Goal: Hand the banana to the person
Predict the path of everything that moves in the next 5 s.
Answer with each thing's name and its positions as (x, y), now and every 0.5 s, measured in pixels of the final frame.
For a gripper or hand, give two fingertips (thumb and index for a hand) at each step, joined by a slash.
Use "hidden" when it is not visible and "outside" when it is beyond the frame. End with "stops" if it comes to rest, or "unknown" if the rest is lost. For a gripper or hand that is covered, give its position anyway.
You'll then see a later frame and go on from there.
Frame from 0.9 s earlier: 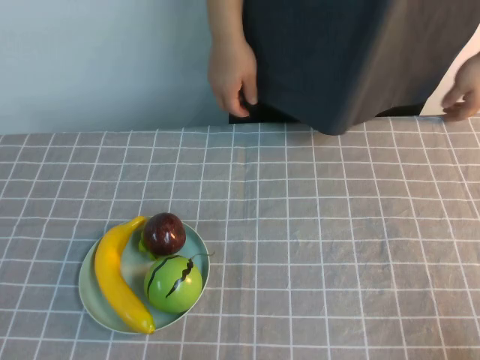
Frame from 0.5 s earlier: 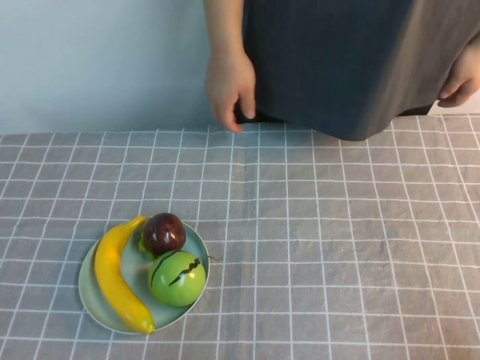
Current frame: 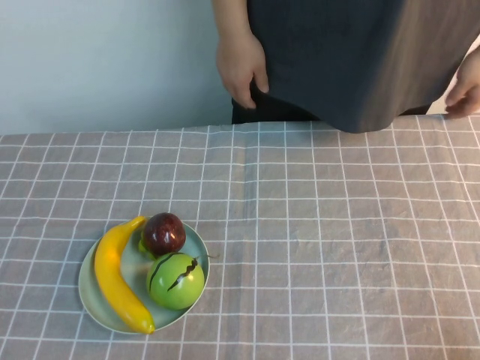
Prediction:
yellow banana: (115, 276) (115, 276) (115, 276) (115, 276) (115, 276) (115, 276) (115, 276) (115, 276) (115, 277) (115, 270) (98, 252)
green striped toy watermelon: (175, 281) (175, 281) (175, 281) (175, 281) (175, 281) (175, 281) (175, 281) (175, 281) (175, 281) (165, 292) (159, 297)
dark purple mangosteen: (163, 235) (163, 235) (163, 235) (163, 235) (163, 235) (163, 235) (163, 235) (163, 235) (163, 235) (172, 239) (178, 242)
hand on the left: (265, 90)/(252, 106) (263, 83)/(251, 99) (263, 84)/(251, 100) (259, 87)/(248, 102) (259, 89)/(248, 104) (260, 90)/(249, 105) (261, 91)/(250, 107) (261, 92)/(250, 107) (262, 92)/(251, 107) (262, 92)/(251, 108) (247, 106)/(253, 132)
hand on the right: (448, 103)/(447, 116) (443, 95)/(445, 107) (441, 95)/(443, 107) (443, 98)/(445, 110) (441, 97)/(443, 109) (441, 99)/(444, 111) (443, 99)/(445, 110) stops
robot's left gripper: outside outside outside outside (73, 283)/(73, 283) (112, 261)/(134, 264) (93, 279)/(127, 283) (108, 268)/(142, 269) (115, 281)/(147, 282) (123, 275)/(142, 276) (92, 259)/(114, 261)

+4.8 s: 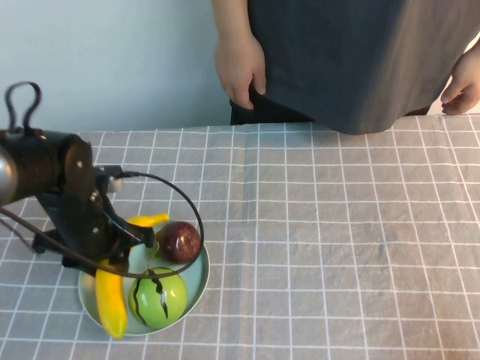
yellow banana: (115, 266) (73, 231) (83, 172) (182, 122) (243, 131) (228, 128) (222, 128) (247, 116) (248, 113) (245, 106) (242, 102)
hand on the left: (262, 92)/(251, 108) (225, 126)/(256, 168) (203, 149)/(258, 204) (189, 145)/(240, 199) (172, 132)/(213, 179) (175, 127)/(204, 161) (172, 121)/(196, 155) (197, 115)/(220, 154) (199, 112)/(220, 151) (197, 106)/(216, 144) (204, 100)/(215, 139)
hand on the right: (444, 101)/(445, 112) (449, 97)/(450, 108) (452, 94)/(454, 105) (451, 94)/(452, 105) (449, 93)/(450, 105) (449, 94)/(450, 105) (448, 95)/(449, 106) (450, 96)/(451, 107) (447, 97)/(448, 108) (444, 97)/(446, 108) (443, 96)/(445, 107)
robot's left gripper: (117, 264)/(137, 264) (48, 243)/(72, 247) (63, 151)/(85, 163) (219, 110)/(236, 128) (244, 111)/(257, 133) (235, 102)/(255, 137) (207, 61)/(247, 111) (103, 59)/(104, 60) (36, 277)/(36, 277) (74, 245)/(74, 245) outside

